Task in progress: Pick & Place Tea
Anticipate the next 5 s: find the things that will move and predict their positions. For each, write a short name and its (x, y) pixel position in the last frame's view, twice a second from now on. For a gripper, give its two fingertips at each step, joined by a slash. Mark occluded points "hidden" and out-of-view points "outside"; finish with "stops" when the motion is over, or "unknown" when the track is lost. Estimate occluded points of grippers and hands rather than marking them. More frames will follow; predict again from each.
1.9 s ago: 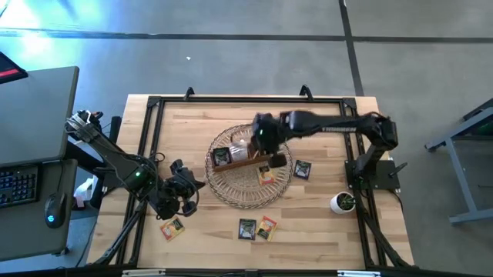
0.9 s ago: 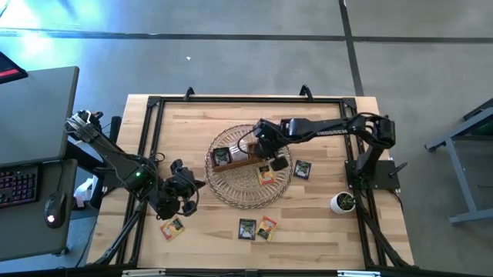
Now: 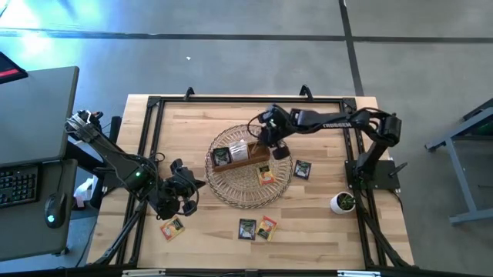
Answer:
robot's left gripper: (206, 184)/(206, 184) (206, 183)/(206, 183) (206, 183)/(206, 183) (206, 183)/(206, 183) (206, 182)/(206, 182) (206, 183)/(206, 183) (206, 182)/(206, 182) (206, 185)/(206, 185) (206, 188)/(206, 188) (199, 210)/(199, 211) (180, 205)/(179, 214)
robot's right gripper: (260, 144)/(258, 140) (260, 146)/(260, 145) (261, 142)/(261, 141) (267, 145)/(267, 145) (265, 146)/(265, 146) (263, 143)/(263, 143) (266, 141)/(262, 135) (270, 173)/(268, 166) (274, 207)/(273, 200) (266, 225)/(264, 219) (265, 237)/(263, 231)

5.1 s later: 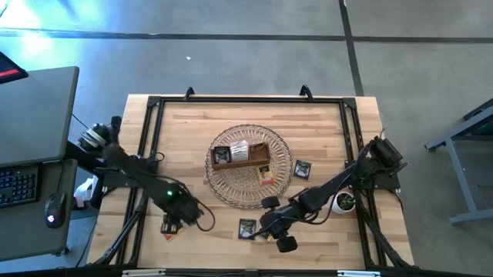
yellow tea packet: (172, 229) (173, 229) (180, 230) (191, 231) (193, 230) (196, 229) (199, 229) (203, 229) (205, 230) (206, 233) (206, 234)
robot's left gripper: (177, 209)/(175, 218) (176, 215)/(174, 224) (178, 213)/(180, 221) (200, 214)/(202, 222) (208, 213)/(209, 222) (207, 213)/(206, 222) (206, 213)/(206, 221) (205, 216)/(205, 222) (207, 218)/(207, 218) (207, 220)/(207, 222) (205, 215)/(205, 224)
robot's right gripper: (266, 236)/(264, 230) (265, 236)/(263, 230) (265, 235)/(262, 229) (265, 236)/(262, 230) (264, 236)/(262, 230) (264, 236)/(262, 230) (264, 236)/(262, 230) (264, 236)/(261, 230) (267, 235)/(264, 229) (241, 240)/(238, 234) (219, 242)/(219, 242)

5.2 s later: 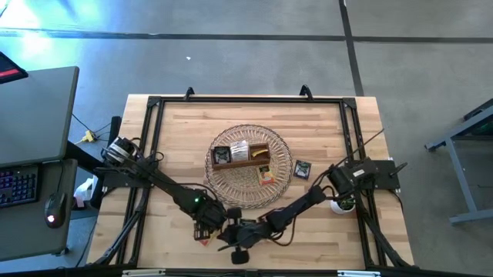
yellow tea packet: (206, 235) (205, 235) (204, 235) (203, 234) (215, 229) (229, 215) stops
robot's left gripper: (204, 215)/(205, 226) (205, 217)/(205, 225) (205, 224)/(206, 229) (206, 227)/(206, 227) (218, 218)/(218, 218) (238, 198)/(238, 198) (244, 202)/(244, 202) (242, 203)/(237, 213) (241, 202)/(235, 212) (240, 199)/(239, 206) (241, 202)/(241, 202)
robot's right gripper: (218, 239)/(218, 238) (218, 233)/(218, 233) (219, 229)/(219, 229) (220, 230)/(220, 230) (257, 209)/(257, 209) (292, 182)/(292, 182) (289, 194)/(289, 194) (288, 196)/(288, 196) (290, 197)/(290, 197) (288, 193)/(288, 192) (288, 193)/(288, 192)

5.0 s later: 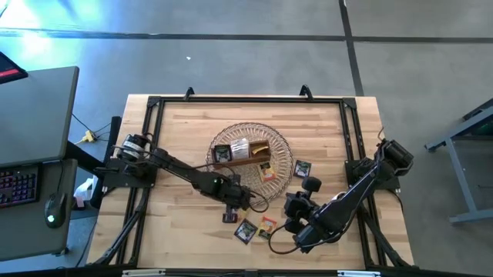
yellow tea packet: (233, 215) hidden hidden hidden hidden hidden hidden (259, 143) stops
robot's left gripper: (241, 202)/(241, 202) (260, 155)/(260, 155) (255, 141)/(255, 141) (261, 144)/(261, 144) (259, 145)/(260, 147) (253, 141)/(256, 147) (234, 140)/(236, 146) (208, 152)/(213, 158) (201, 162)/(205, 168) stops
robot's right gripper: (288, 193)/(288, 192) (287, 193)/(288, 192) (288, 193)/(288, 192) (287, 193)/(288, 192) (287, 193)/(287, 193) (285, 193)/(285, 192) (283, 196)/(284, 195) (263, 218)/(263, 211) (262, 239)/(258, 231) (268, 228)/(264, 220) (270, 227)/(267, 219)

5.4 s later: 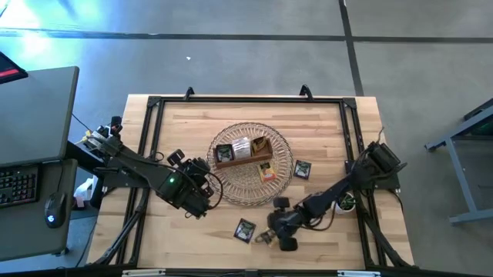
yellow tea packet: (267, 236) (276, 241) (277, 237) (273, 212) (268, 177) (263, 156) (260, 149) (259, 147) stops
robot's right gripper: (275, 232)/(274, 224) (282, 234)/(279, 226) (279, 233)/(274, 225) (275, 228)/(274, 227) (266, 177)/(266, 177) (267, 136)/(267, 136) (260, 139)/(260, 139) (258, 138)/(260, 137) (254, 139)/(259, 135) (254, 146)/(254, 146) (260, 144)/(260, 144)

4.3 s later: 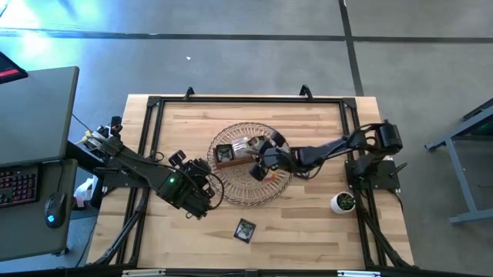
yellow tea packet: (267, 172) (267, 172) (267, 172) (267, 172) (267, 172) (266, 171) (265, 170) (264, 172) (264, 157) (264, 148) (263, 148)
robot's left gripper: (201, 165)/(206, 170) (201, 165)/(205, 171) (201, 166)/(205, 171) (201, 167)/(205, 173) (200, 183)/(204, 188) (218, 190)/(222, 195) (227, 186)/(230, 192) stops
robot's right gripper: (251, 150)/(253, 148) (254, 147)/(254, 147) (258, 141)/(258, 141) (264, 159)/(264, 159) (272, 196)/(272, 196) (267, 182)/(268, 175) (268, 178)/(269, 171) (268, 179)/(268, 179) (263, 172)/(263, 171) (263, 151)/(263, 151) (263, 153)/(263, 150)

